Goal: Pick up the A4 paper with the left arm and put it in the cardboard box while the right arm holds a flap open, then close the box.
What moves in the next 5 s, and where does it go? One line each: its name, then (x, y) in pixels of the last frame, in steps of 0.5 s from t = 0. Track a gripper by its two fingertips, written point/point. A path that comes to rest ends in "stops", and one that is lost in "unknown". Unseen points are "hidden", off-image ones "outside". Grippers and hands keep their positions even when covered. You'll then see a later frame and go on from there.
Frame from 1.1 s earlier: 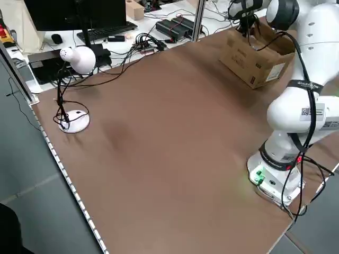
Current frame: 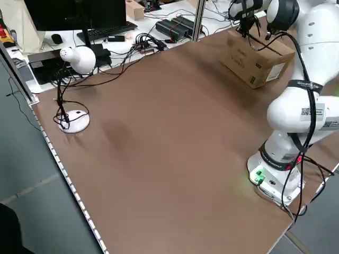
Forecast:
black robot gripper: (243, 37)/(247, 35) (243, 37)/(247, 35) (243, 37)/(247, 35) (242, 35)/(246, 33) (239, 33)/(243, 30) (237, 30)/(241, 28) (224, 26)/(228, 24) (196, 19)/(200, 17) (180, 15)/(183, 14) outside outside

